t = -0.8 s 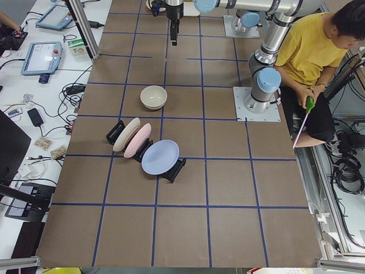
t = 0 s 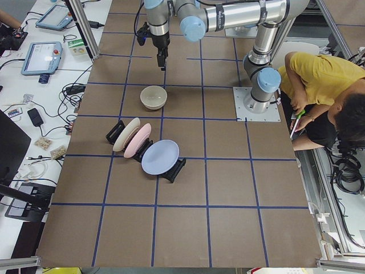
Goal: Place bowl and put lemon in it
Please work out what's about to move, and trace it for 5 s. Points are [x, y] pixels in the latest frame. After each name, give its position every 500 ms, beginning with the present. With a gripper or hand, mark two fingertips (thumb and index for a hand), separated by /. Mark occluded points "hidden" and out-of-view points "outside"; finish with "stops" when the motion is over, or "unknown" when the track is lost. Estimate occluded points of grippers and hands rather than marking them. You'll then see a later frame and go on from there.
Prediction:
cream bowl: [153, 97] [153, 97] [153, 97] [153, 97] [154, 91] [155, 77] [156, 62] [163, 52] [164, 52] stops
yellow lemon: hidden hidden [159, 3] [159, 3] [159, 3] [159, 2] [159, 2] hidden hidden hidden [168, 30]
green-handled rod tool: [297, 123] [307, 139] [317, 159] [325, 185] [330, 201] hidden hidden hidden hidden hidden hidden
right gripper: [163, 70]/[163, 65] [156, 93]/[156, 87] [151, 108]/[151, 103] [151, 111]/[151, 106] [151, 106]/[152, 101] [153, 89]/[154, 86] [155, 73]/[156, 70] [160, 62]/[161, 59] [160, 63]/[160, 59] [159, 63]/[160, 58] [164, 55]/[164, 50]
left gripper: outside outside outside outside outside outside [159, 4]/[159, 1] outside outside outside [167, 34]/[167, 30]
hand on the left: [302, 108]/[295, 114] [319, 128]/[311, 133] [333, 148]/[325, 152] [342, 168]/[335, 171] [347, 179]/[340, 183] outside outside outside outside outside outside
hand on the right: [298, 121]/[295, 131] [322, 126]/[319, 134] [337, 129]/[334, 136] outside outside outside outside outside outside outside outside

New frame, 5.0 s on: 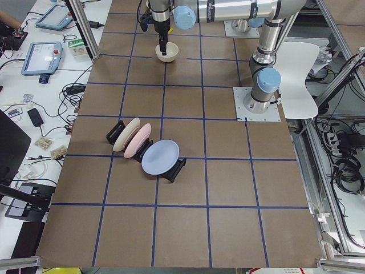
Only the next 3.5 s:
yellow lemon: [168, 29] [167, 45] [167, 49] [167, 51] stops
right gripper: [164, 55]/[164, 51] [171, 48]/[171, 44] [172, 46]/[172, 42] [173, 45]/[173, 41] stops
left gripper: [167, 33]/[167, 29] [167, 49]/[167, 44] [167, 53]/[167, 47] [167, 55]/[167, 49] [166, 54]/[167, 49] [166, 37]/[167, 32] [161, 22]/[161, 18] [156, 13]/[157, 10]

